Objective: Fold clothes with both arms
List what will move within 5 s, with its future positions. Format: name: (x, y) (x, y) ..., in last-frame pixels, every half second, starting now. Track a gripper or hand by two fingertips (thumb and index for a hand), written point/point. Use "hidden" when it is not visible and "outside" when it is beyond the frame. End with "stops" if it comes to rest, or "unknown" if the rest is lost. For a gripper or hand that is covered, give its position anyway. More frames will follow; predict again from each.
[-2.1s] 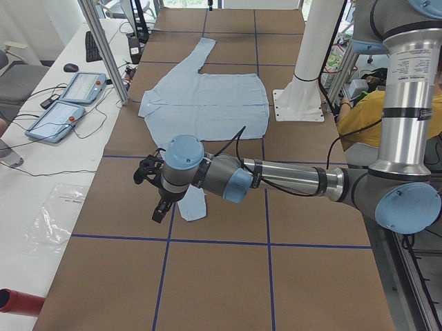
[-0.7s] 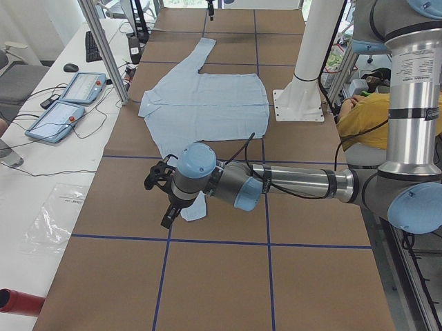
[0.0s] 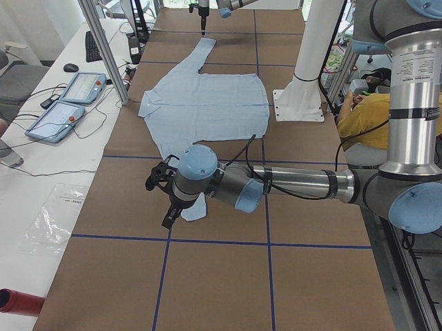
hand on the left: (352, 96)/(351, 91) (352, 98)/(351, 93) (352, 100)/(351, 95) (353, 100)/(353, 96) (353, 100)/(356, 95) (355, 98)/(359, 93) (360, 92)/(360, 86) (364, 88)/(361, 82) (363, 88)/(360, 82) (362, 88)/(358, 83) (361, 88)/(356, 83)
hand on the right: (360, 97)/(355, 97) (360, 97)/(355, 97) (361, 97)/(356, 97) (361, 97)/(356, 96) (362, 96)/(356, 94) (363, 95)/(357, 92) (365, 91)/(361, 86) (367, 88)/(364, 81) (366, 86)/(363, 78) stops
robot's right gripper: (204, 35)/(204, 30) (202, 39)/(203, 34) (203, 40)/(205, 36) (204, 41)/(205, 36) (204, 41)/(205, 37) (204, 41)/(204, 39) (201, 38)/(201, 38) (197, 45)/(197, 45) (186, 76)/(186, 76) (183, 99)/(184, 99) (184, 104)/(185, 104)

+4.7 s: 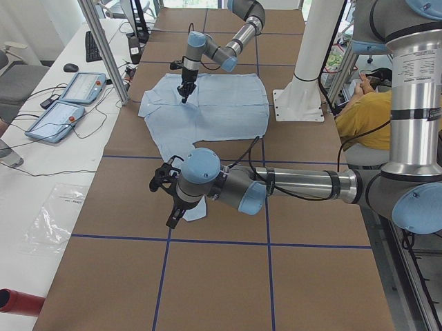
robot's left gripper: (173, 222)/(186, 199) (174, 221)/(187, 199) (182, 218)/(192, 195) (192, 216)/(196, 195) (186, 219)/(189, 199) (179, 218)/(182, 200) (183, 219)/(186, 203) (187, 221)/(190, 206) (188, 222)/(191, 209) (189, 215)/(189, 213) (180, 188)/(180, 188)
robot's right gripper: (184, 103)/(184, 103) (182, 106)/(186, 104) (178, 104)/(189, 101) (179, 89)/(189, 87) (184, 81)/(193, 79) stops

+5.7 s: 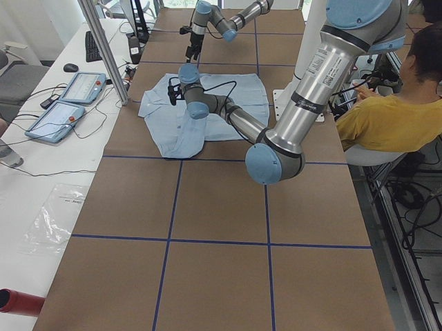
hand on the left: (362, 90)/(355, 86) (361, 90)/(355, 86) (361, 90)/(355, 86) (361, 90)/(356, 86) (360, 89)/(355, 84) (359, 89)/(353, 83) (360, 89)/(354, 82) (361, 89)/(356, 83) (361, 88)/(356, 81) (361, 85)/(355, 76) (360, 82)/(355, 71)
hand on the right: (368, 90)/(361, 85) (368, 89)/(361, 85) (368, 87)/(361, 84) (368, 86)/(361, 83) (367, 85)/(362, 80) (366, 84)/(363, 77) (367, 85)/(363, 77) (368, 86)/(362, 80) stops
robot's left gripper: (193, 108)/(193, 108) (195, 79)/(195, 78) (192, 71)/(192, 71) (195, 74)/(192, 66) (201, 75)/(197, 64) (205, 88)/(202, 77) (204, 100)/(202, 89) (203, 102)/(201, 91) stops
robot's right gripper: (188, 64)/(195, 61) (192, 58)/(197, 54) (192, 57)/(197, 53) (193, 56)/(198, 52) (199, 57)/(205, 53) (221, 65)/(228, 62) (236, 69)/(243, 66) (246, 71)/(252, 67) (250, 73)/(258, 69) (252, 75)/(259, 71) (252, 77)/(259, 72)

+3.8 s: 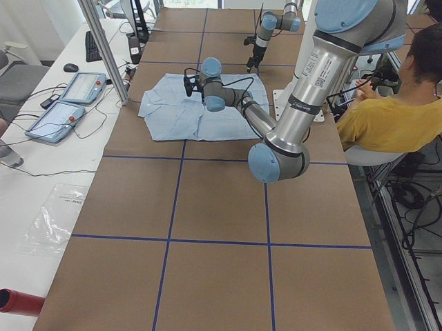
hand on the left: (362, 90)/(356, 83) (361, 86)/(356, 78) (360, 83)/(355, 73) (359, 80)/(354, 68) (363, 82)/(359, 72) (368, 85)/(364, 77) (366, 86)/(361, 81) (363, 90)/(355, 85) (364, 87)/(359, 80) stops
hand on the right: (368, 87)/(361, 81) (368, 88)/(362, 81) (368, 88)/(362, 82) (367, 89)/(363, 83) (371, 87)/(366, 80) (375, 84)/(370, 77) (375, 83)/(369, 77) (374, 84)/(369, 78) (373, 93)/(367, 89) stops
robot's left gripper: (203, 103)/(201, 91) (203, 104)/(200, 92) (203, 103)/(200, 92) (203, 103)/(200, 91) (204, 108)/(201, 95) (217, 116)/(213, 104) (251, 129)/(245, 119) (263, 133)/(257, 125) (263, 137)/(258, 129) stops

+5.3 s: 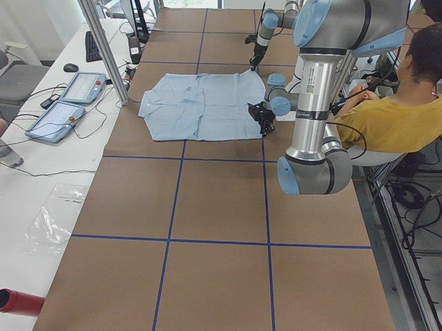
light blue shirt: (205, 107) (205, 106) (204, 105) (197, 105) (188, 106) (184, 107) (182, 108) stops
hand on the left: (363, 90)/(359, 85) (363, 91)/(359, 85) (363, 91)/(358, 85) (362, 91)/(356, 85) (360, 90)/(354, 84) (363, 87)/(361, 81) (364, 85)/(366, 79) (364, 86)/(366, 80) (363, 88)/(362, 82) stops
robot's left gripper: (264, 137)/(261, 133) (264, 136)/(264, 135) (267, 123)/(267, 123) (253, 101)/(253, 101) (220, 95)/(219, 95) (193, 112)/(193, 112) (182, 122)/(182, 122) (177, 128)/(177, 128) (165, 131)/(165, 131) (161, 136)/(161, 136) (160, 136)/(160, 136)
robot's right gripper: (253, 70)/(253, 70) (253, 70)/(253, 70) (249, 67)/(249, 67) (242, 51)/(242, 51) (224, 48)/(224, 48) (206, 53)/(206, 53) (187, 60)/(187, 60) (179, 67)/(179, 67) (174, 68)/(174, 68) stops

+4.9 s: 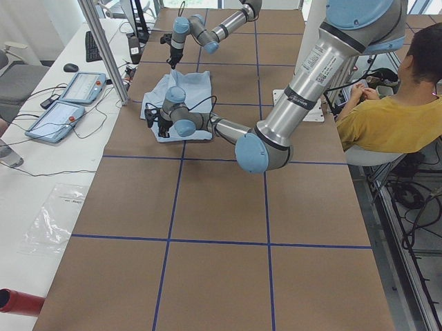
light blue shirt: (179, 107) (179, 107) (179, 107) (179, 108) (179, 108) (179, 108) (179, 108) (179, 108) (180, 107) (188, 104) (195, 102)
hand on the left: (362, 90)/(359, 84) (366, 86)/(366, 78) (370, 82)/(372, 72) (375, 79)/(379, 67) (376, 77)/(379, 64) (376, 76)/(379, 62) (376, 75)/(378, 61) stops
hand on the right: (374, 92)/(365, 88) (378, 88)/(373, 82) (382, 85)/(381, 77) (386, 81)/(389, 71) (388, 78)/(389, 67) (389, 76)/(389, 64) (389, 76)/(388, 64) (386, 78)/(386, 67) stops
robot's left gripper: (160, 136)/(160, 136) (159, 137)/(159, 137) (159, 138)/(159, 137) (156, 144)/(155, 141) (154, 147)/(153, 143) (154, 146)/(153, 142) (155, 148)/(154, 143) stops
robot's right gripper: (173, 69)/(173, 69) (174, 69)/(174, 69) (173, 69)/(173, 69) (170, 70)/(171, 69) (170, 68)/(174, 66) (188, 68)/(193, 66) (199, 71)/(207, 68) (203, 74)/(211, 71) (204, 75)/(211, 73) (207, 75)/(208, 74) (215, 71)/(215, 71)

